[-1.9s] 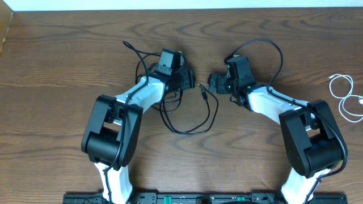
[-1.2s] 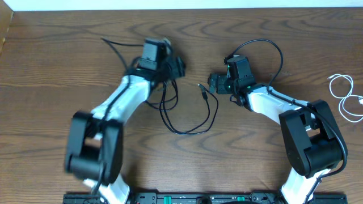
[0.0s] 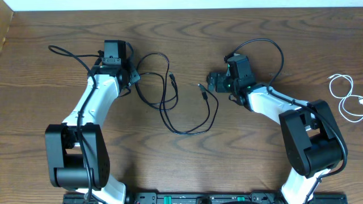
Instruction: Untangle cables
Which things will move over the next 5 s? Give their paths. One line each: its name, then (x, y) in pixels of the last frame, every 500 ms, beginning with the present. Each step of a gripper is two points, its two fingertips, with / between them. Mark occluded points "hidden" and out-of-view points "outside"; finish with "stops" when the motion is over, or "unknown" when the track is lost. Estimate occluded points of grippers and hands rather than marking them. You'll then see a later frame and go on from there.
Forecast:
thin black USB cable: (173, 103) (173, 103) (173, 103) (173, 103) (173, 103) (173, 103) (181, 100) stops
black USB cable: (172, 95) (172, 95) (172, 95) (172, 95) (172, 95) (172, 95) (180, 93) stops
robot's left gripper: (124, 79)/(129, 76) (127, 86)/(129, 85) (124, 84)/(127, 83) (105, 92)/(107, 90) (102, 94)/(106, 90) (102, 94)/(106, 90) (102, 94)/(106, 90) (102, 94)/(107, 90) (102, 95)/(107, 89) (102, 95)/(108, 89) (105, 94)/(111, 88)
robot's right gripper: (208, 78)/(230, 79) (206, 77)/(228, 79) (212, 78)/(224, 79) (195, 66)/(199, 66) (160, 92)/(174, 87) (169, 101)/(174, 99) (176, 95)/(186, 92) (163, 83)/(179, 77) (172, 80)/(172, 80) (178, 86)/(183, 85) (169, 99)/(175, 98)

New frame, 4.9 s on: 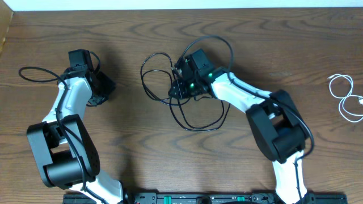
thin black USB cable: (181, 100) (181, 100) (180, 100) (179, 100) (179, 100) (180, 99) (178, 92) (176, 86) (174, 80) (172, 71) (182, 67)
black USB cable: (180, 93) (180, 93) (180, 93) (180, 93) (180, 93) (180, 93) (179, 90) (178, 86) (177, 84) (177, 81) (178, 80)
robot's right gripper: (169, 95)/(175, 94) (166, 98)/(173, 98) (162, 103)/(168, 103) (159, 103)/(164, 104) (160, 104)/(163, 105) (162, 104)/(162, 104) (156, 88)/(156, 88) (154, 85)/(154, 85) (150, 73)/(150, 73) (149, 64)/(149, 64) (153, 56)/(153, 56)

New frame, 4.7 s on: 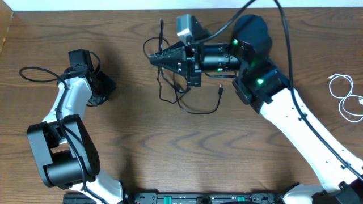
thin black USB cable: (172, 68) (189, 66) (206, 63) (222, 61) (264, 63) (279, 63) (285, 49) (297, 46) (306, 83) (309, 91) (311, 91)
robot's right gripper: (150, 60)/(150, 60) (158, 46)/(158, 46) (162, 42)/(162, 42) (211, 12)/(211, 12) (268, 8)/(268, 8) (283, 22)/(283, 22) outside (318, 19)/(318, 19) (324, 55)/(327, 63) (317, 68)/(320, 75) (277, 89)/(280, 93)

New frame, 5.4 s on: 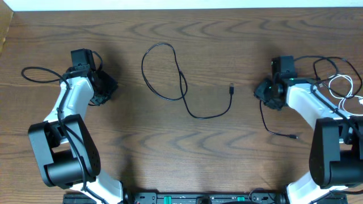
thin black USB cable: (311, 91) (311, 91) (311, 91) (311, 91) (311, 86) (312, 82) (315, 77) (332, 73) stops
robot's right gripper: (258, 93)/(265, 99) (255, 95)/(262, 99) (258, 98)/(263, 101) (259, 98)/(263, 101) (262, 102)/(262, 102) (264, 84)/(264, 84) (276, 62)/(276, 62) (299, 64)/(305, 68) (294, 84)/(296, 85) (299, 78)/(300, 78) (298, 80)/(299, 80)

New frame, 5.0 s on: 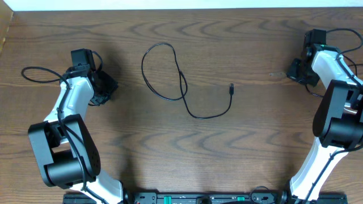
black USB cable: (181, 83) (181, 83) (181, 83) (181, 83) (181, 83) (180, 84) (179, 84) (177, 82) (174, 66) (172, 50) (176, 65)
robot's right gripper: (298, 80)/(299, 80) (304, 84)/(306, 85) (267, 69)/(279, 76) (223, 61)/(241, 66) (187, 70)/(208, 69) (169, 84)/(190, 79) (169, 91)/(180, 87) (175, 89)/(182, 86) (178, 84)/(178, 84) (180, 30)/(180, 30) (186, 28)/(201, 21)

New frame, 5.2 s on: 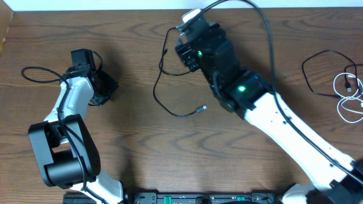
black USB cable: (178, 71) (178, 71) (178, 71) (178, 72) (178, 72) (176, 90) (167, 104) stops
robot's right gripper: (179, 37)/(202, 24) (169, 64)/(186, 50) (169, 83)/(183, 68) (166, 85)/(178, 71) (174, 80)/(175, 78) (159, 102)/(161, 101) (151, 104)/(159, 99) (196, 77)/(209, 75) (198, 83)/(210, 83) (191, 87)/(202, 88) (193, 85)/(198, 87)

